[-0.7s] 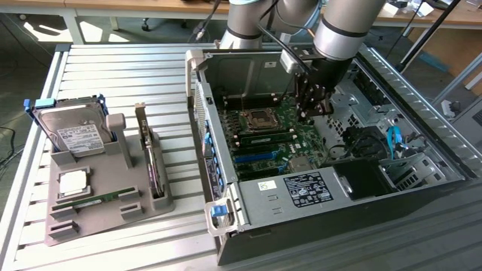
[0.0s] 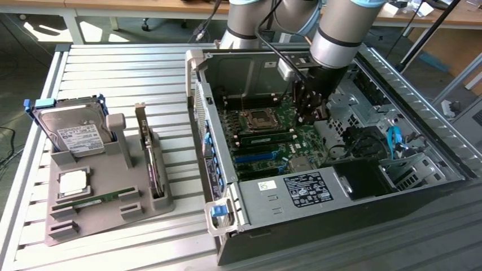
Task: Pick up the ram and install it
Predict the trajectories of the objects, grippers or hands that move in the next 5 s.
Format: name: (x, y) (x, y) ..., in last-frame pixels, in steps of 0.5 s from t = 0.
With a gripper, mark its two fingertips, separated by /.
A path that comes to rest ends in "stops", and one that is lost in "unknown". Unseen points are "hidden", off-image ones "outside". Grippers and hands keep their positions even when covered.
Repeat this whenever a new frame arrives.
gripper: (299, 119)/(299, 119) (298, 122)/(298, 122) (295, 125)/(296, 125) (295, 125)/(295, 126) (295, 127)/(295, 127) (294, 127)/(294, 127) (294, 128)/(294, 128) (294, 127)/(294, 128) (296, 124)/(296, 124) (295, 123)/(295, 123) (287, 124)/(287, 124)

